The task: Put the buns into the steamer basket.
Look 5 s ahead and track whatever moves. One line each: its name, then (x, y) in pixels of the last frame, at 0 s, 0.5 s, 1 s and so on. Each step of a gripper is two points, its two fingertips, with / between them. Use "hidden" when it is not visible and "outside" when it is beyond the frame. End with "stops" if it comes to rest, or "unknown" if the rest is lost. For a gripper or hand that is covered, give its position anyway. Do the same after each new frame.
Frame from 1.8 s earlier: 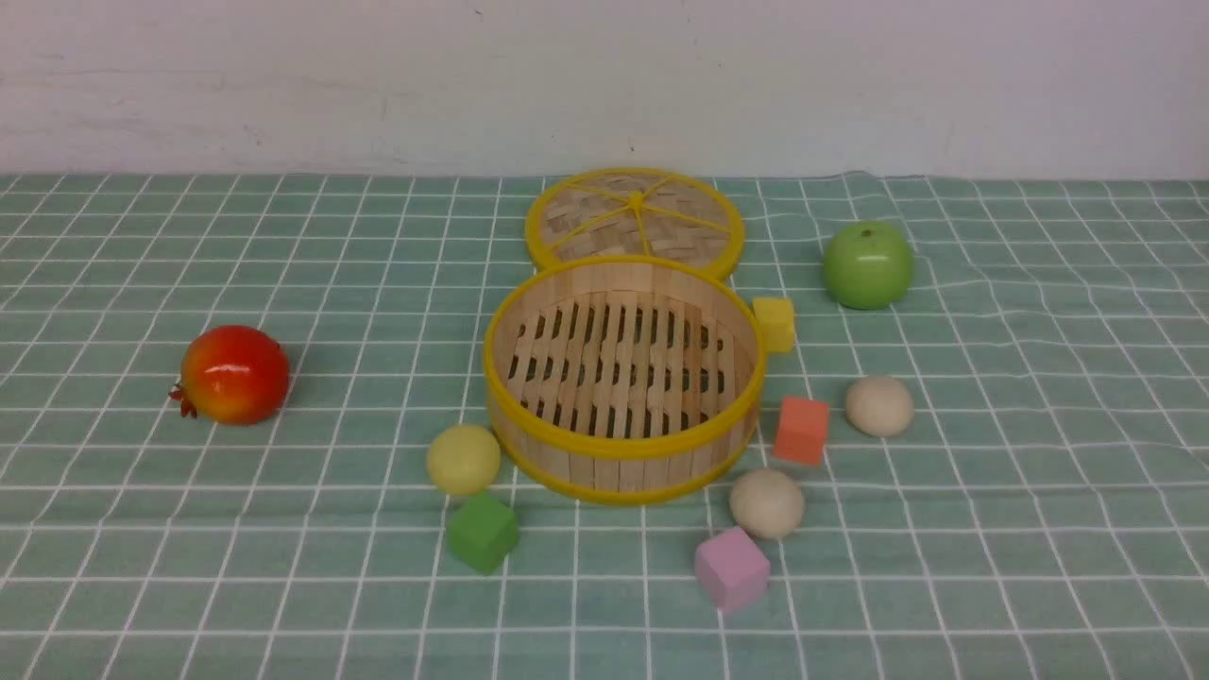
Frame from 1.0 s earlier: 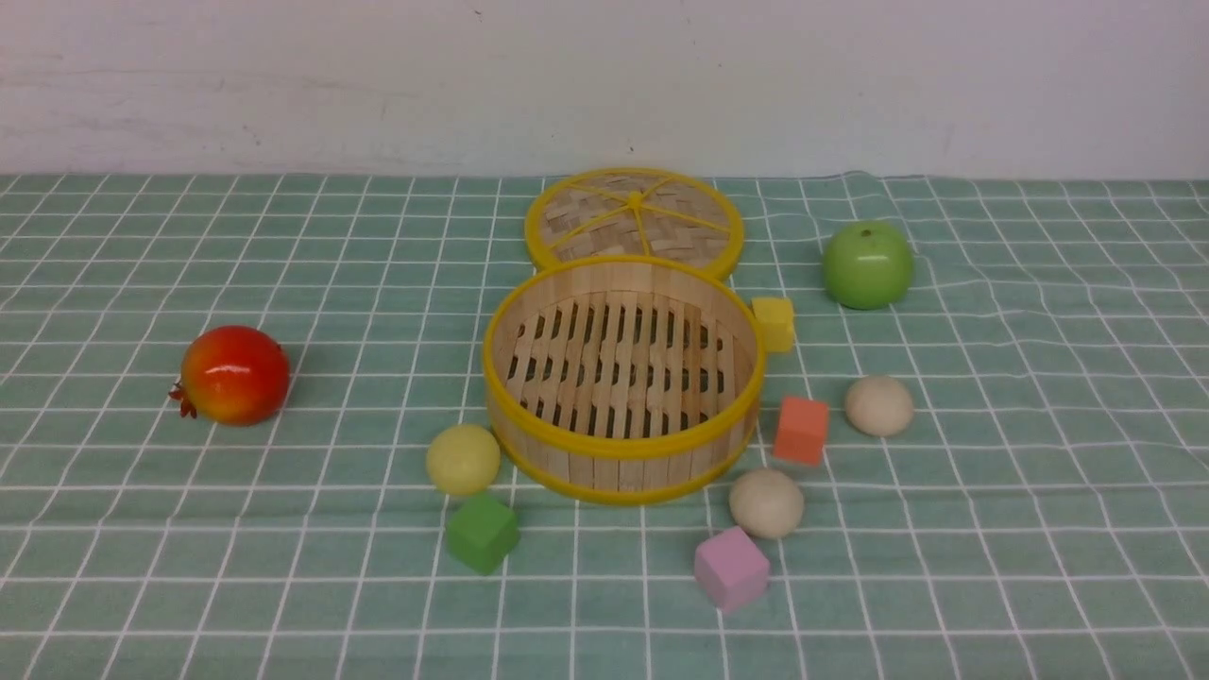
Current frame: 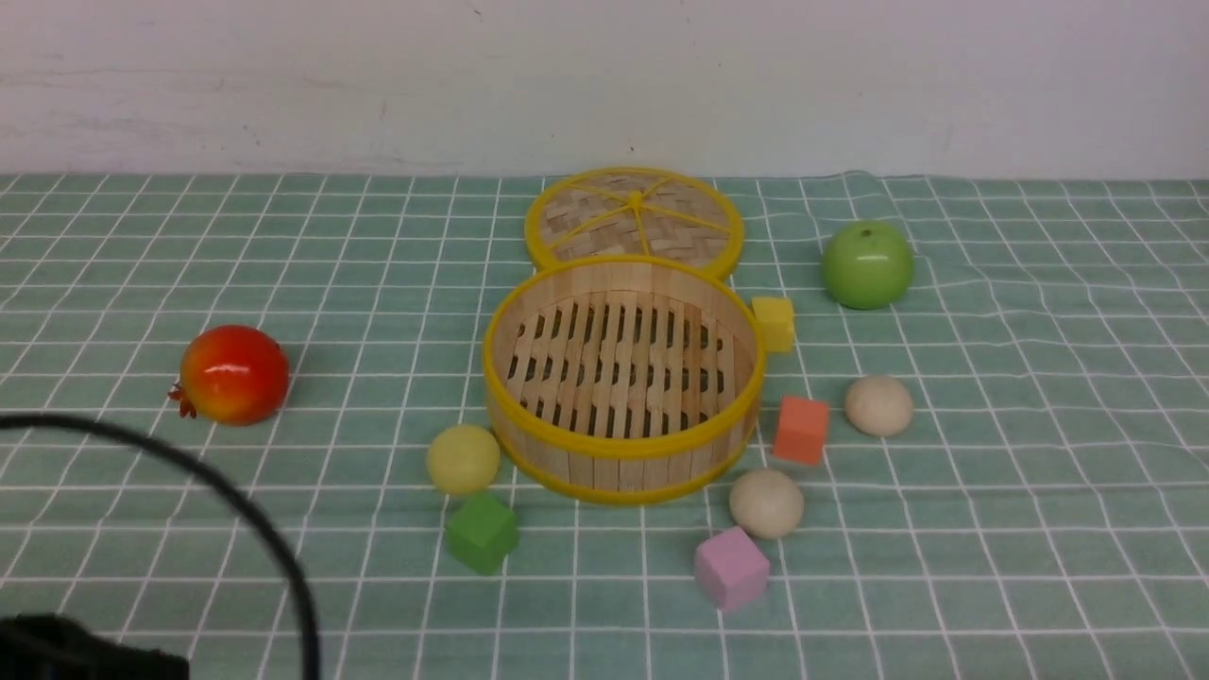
robot's left gripper: outside (422, 513)/(422, 513) (440, 434)/(446, 436) (454, 437)/(482, 454) (449, 437)/(475, 454) (456, 448)/(456, 448) (441, 419)/(441, 419) (441, 443)/(458, 452) (439, 442)/(468, 458) (442, 429)/(470, 445) (449, 451)/(469, 461)

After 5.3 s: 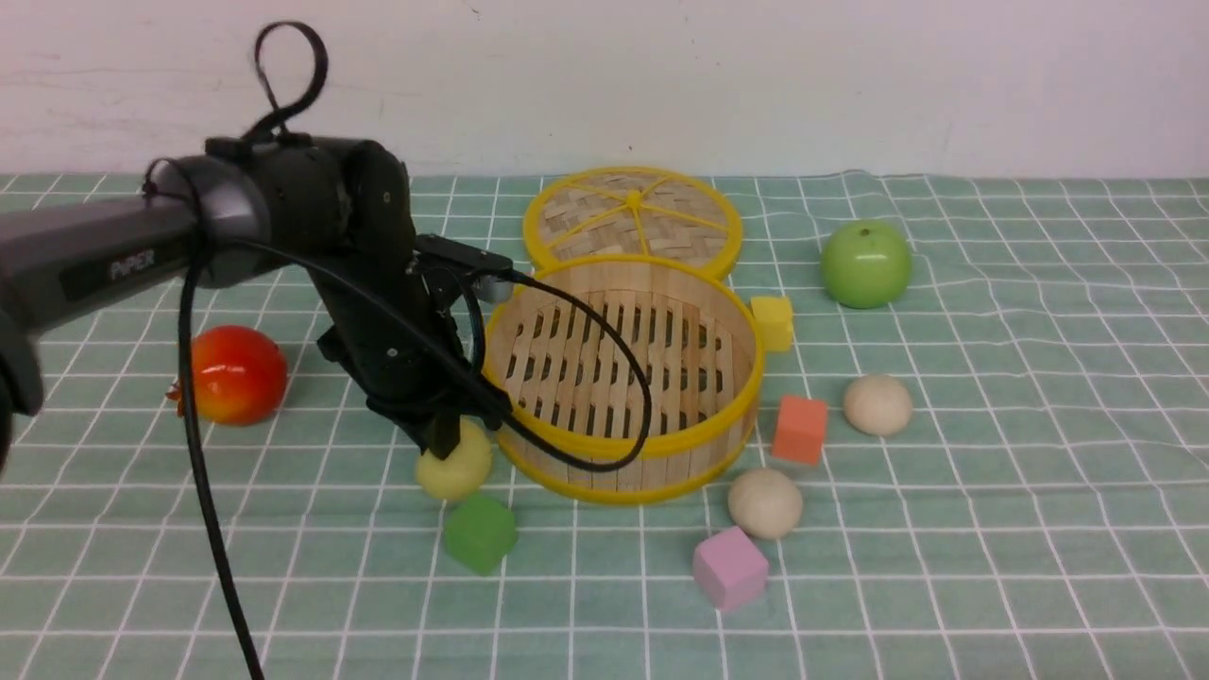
yellow bun: (453, 461) (483, 367) (524, 349) (533, 345) stops
robot's left gripper: (445, 444)/(445, 444) (516, 334)/(516, 334) (522, 321)/(537, 328) (479, 255)/(518, 270) (375, 193)/(375, 193) (223, 523)/(223, 523) outside outside stops
robot's right gripper: outside outside outside outside outside outside outside (1098, 574)/(1112, 573) (780, 473)/(795, 466) (738, 484)/(773, 469) (748, 475)/(784, 461)

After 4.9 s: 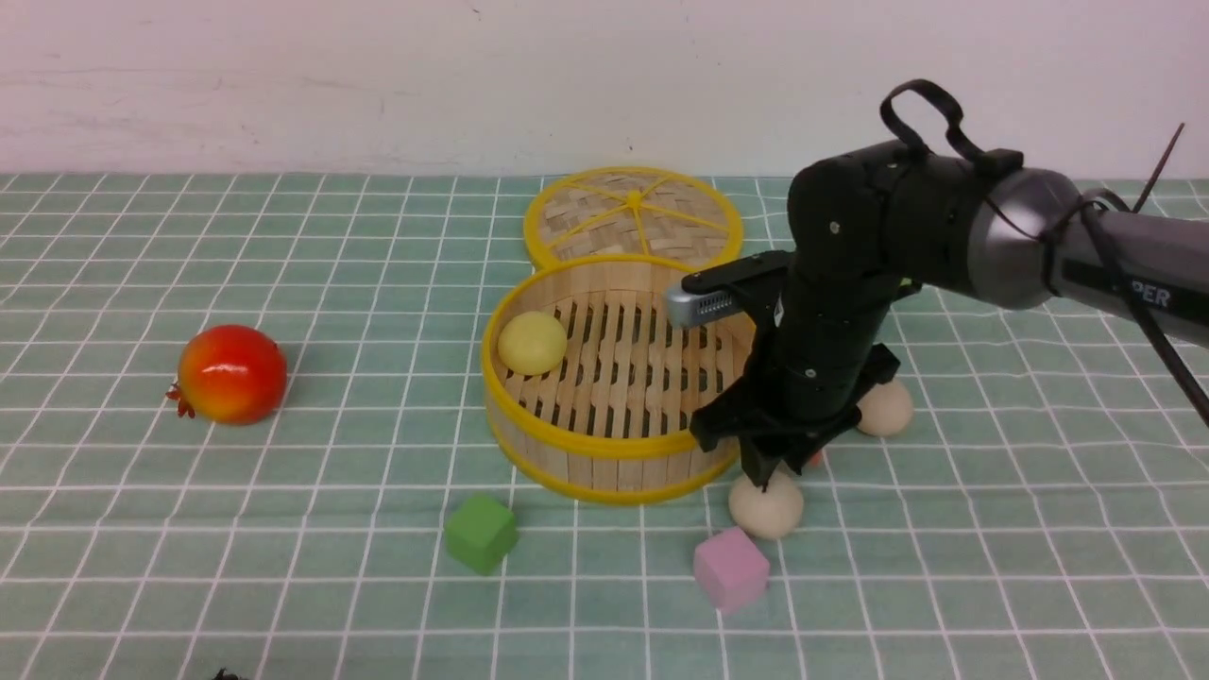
white bun: (767, 502) (760, 451) (752, 399) (701, 362) (641, 382) stops
white bun: (878, 404) (878, 404) (878, 404) (878, 404) (878, 404) (878, 404) (878, 405) (878, 407) (878, 408) (773, 308) (652, 312)
robot's right gripper: (750, 475)/(785, 461) (746, 487)/(775, 476) (775, 492)/(778, 491) (668, 305)/(670, 304) (628, 360)/(665, 347) (874, 315)/(931, 282) (885, 366)/(920, 362) (862, 381)/(899, 378) (870, 395)/(887, 392) (772, 283)/(775, 282) (655, 298)/(662, 296)

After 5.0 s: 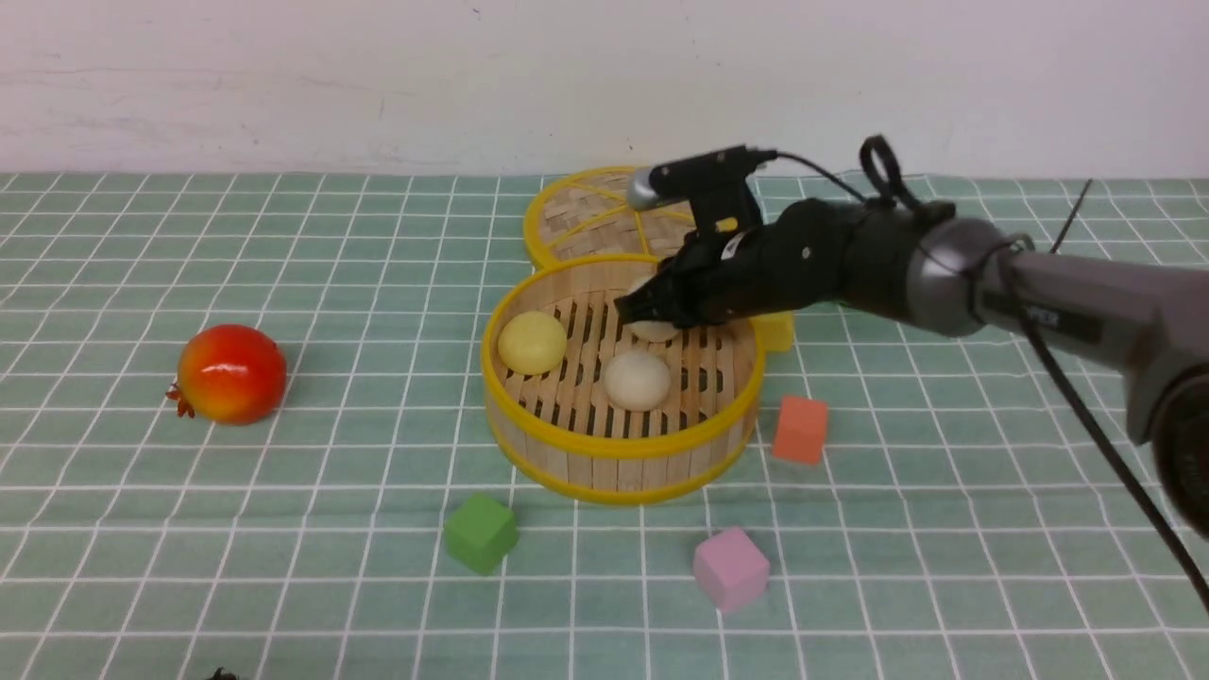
robot's left gripper: outside outside outside outside outside outside outside (197, 651)/(212, 658) outside stops
robot's right gripper: (655, 298)/(662, 296) (672, 227)/(741, 199) (1069, 314)/(1081, 310) outside outside outside outside stops

